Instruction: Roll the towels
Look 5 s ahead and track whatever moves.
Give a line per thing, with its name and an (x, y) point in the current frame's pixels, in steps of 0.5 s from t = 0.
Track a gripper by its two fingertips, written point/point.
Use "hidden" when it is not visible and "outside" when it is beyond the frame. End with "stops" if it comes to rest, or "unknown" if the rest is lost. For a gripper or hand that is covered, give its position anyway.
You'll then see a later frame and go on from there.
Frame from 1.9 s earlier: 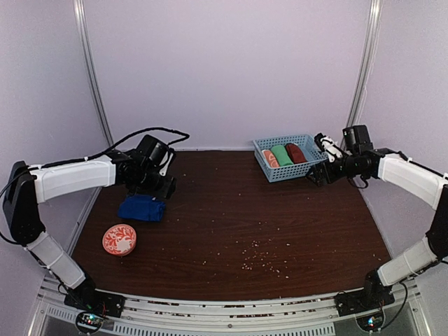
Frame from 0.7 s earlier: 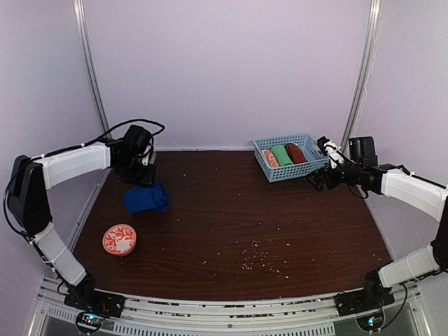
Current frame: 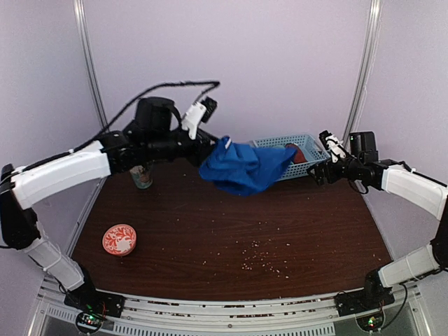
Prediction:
blue towel: (245, 167) (232, 226) (227, 227) (224, 226) (221, 225) (227, 204) (241, 178) (258, 196) (265, 203) (265, 203) (269, 195)
robot's left gripper: (222, 144)/(222, 144) (220, 201)/(220, 201) (195, 220)/(202, 226) (171, 218)/(181, 221) (173, 215)/(183, 219) (171, 198)/(182, 202) (173, 193)/(183, 196) (210, 228)/(216, 234) (215, 231)/(221, 237) (218, 229)/(220, 231) (213, 215)/(213, 215)
robot's right gripper: (308, 170)/(328, 161) (292, 180)/(300, 169) (259, 242)/(258, 226) (251, 254)/(251, 238) (243, 247)/(243, 242) (228, 132)/(229, 131) (252, 115)/(252, 115) (309, 149)/(309, 149) (309, 156)/(310, 155) (308, 157)/(309, 156) (313, 144)/(314, 144)

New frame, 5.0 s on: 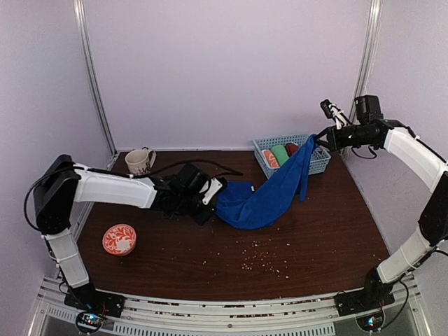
blue towel: (269, 194) (261, 165) (259, 218) (258, 231) (256, 226) stops
robot's left gripper: (211, 210)/(211, 210) (174, 130)/(174, 130) (205, 181)/(205, 181) (216, 184)/(222, 188) (199, 186)/(208, 192) (198, 190)/(207, 195) (198, 191)/(206, 196) (197, 192)/(206, 197) (199, 193)/(208, 199) (211, 199)/(219, 205) (215, 216)/(224, 219)
robot's right gripper: (315, 139)/(316, 139) (343, 105)/(344, 104) (347, 165)/(347, 164) (335, 204)/(344, 200) (329, 216)/(337, 195) (321, 247)/(320, 237) (321, 252)/(320, 244) (318, 252)/(317, 244) (318, 254)/(318, 249) (311, 220)/(311, 220) (311, 210)/(311, 210)

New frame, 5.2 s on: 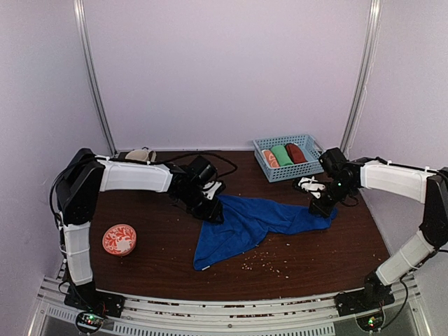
blue towel: (253, 223) (253, 223) (255, 223) (254, 221) (258, 203) (260, 187) (256, 224) (263, 235) (262, 220) stops
robot's left gripper: (213, 220)/(223, 222) (211, 226)/(221, 228) (218, 231)/(222, 232) (220, 212)/(220, 212) (179, 157)/(179, 157) (149, 158)/(149, 158) (128, 170)/(128, 170) (176, 203)/(176, 203) (170, 187)/(180, 189) (179, 217)/(181, 217) (175, 234)/(175, 234)
robot's right gripper: (310, 211)/(310, 211) (309, 212)/(310, 211) (309, 212)/(309, 212) (310, 212)/(310, 211) (336, 162)/(336, 162) (364, 138)/(364, 138) (390, 159)/(390, 158) (353, 204)/(354, 203) (350, 176)/(371, 168) (342, 211)/(345, 207) (342, 236)/(343, 234)

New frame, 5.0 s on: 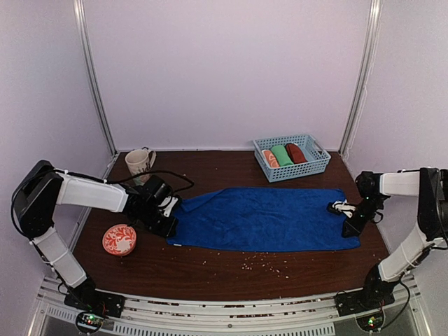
blue towel: (262, 220) (264, 224) (265, 230) (264, 243) (261, 244) stops
robot's left gripper: (175, 234)/(175, 234) (173, 242)/(173, 242) (171, 258)/(171, 258) (160, 269)/(162, 269) (158, 241)/(167, 243) (167, 246)/(178, 248) (169, 240)/(179, 240) (171, 227)/(180, 225) (163, 196)/(172, 193) (160, 201)/(169, 204) (176, 214)/(181, 218)
robot's right gripper: (343, 235)/(344, 234) (344, 236)/(344, 235) (346, 247)/(347, 245) (350, 255)/(351, 253) (335, 222)/(337, 218) (329, 228)/(331, 226) (328, 230)/(329, 227) (328, 230)/(329, 228) (329, 229)/(330, 226) (325, 214)/(327, 212) (325, 214)/(326, 212)

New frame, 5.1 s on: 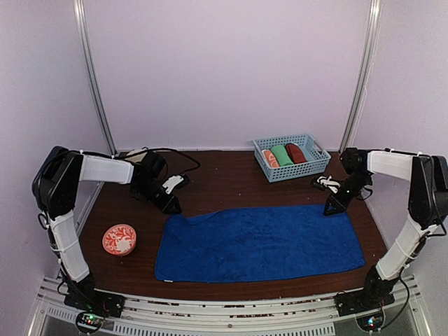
robot's left gripper: (179, 211)/(181, 212) (169, 208)/(169, 208) (158, 204)/(165, 206) (158, 202)/(169, 205) (159, 203)/(170, 205) (159, 203)/(170, 205) (160, 204)/(170, 206) (159, 204)/(170, 206) (158, 204)/(169, 206) (160, 206)/(167, 207) (163, 207)/(167, 207)
robot's right gripper: (324, 214)/(326, 212) (326, 204)/(327, 203) (335, 201)/(338, 200) (338, 198)/(342, 197) (337, 202)/(341, 201) (336, 203)/(341, 201) (337, 198)/(341, 196) (337, 204)/(340, 203) stops

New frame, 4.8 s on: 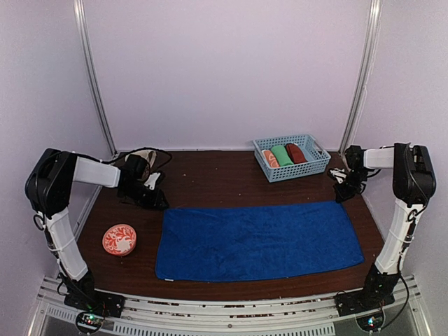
blue towel: (258, 242) (258, 242) (258, 242) (257, 237) (255, 225) (254, 219) (253, 219) (253, 222) (253, 228) (253, 232) (253, 234)
robot's left gripper: (163, 207)/(169, 207) (165, 208)/(169, 209) (165, 208)/(171, 210) (167, 208)/(167, 208) (165, 186)/(165, 186) (164, 179)/(164, 179) (161, 181)/(161, 181) (159, 189)/(159, 189) (156, 201)/(156, 201) (154, 215)/(154, 215) (154, 219)/(154, 219)
robot's right gripper: (337, 201)/(338, 201) (337, 201)/(337, 201) (337, 201)/(337, 201) (336, 199)/(336, 199) (336, 185)/(336, 185) (339, 179)/(339, 179) (339, 180)/(339, 180) (344, 190)/(344, 190) (347, 196)/(348, 196) (349, 208)/(349, 208) (354, 215)/(354, 215)

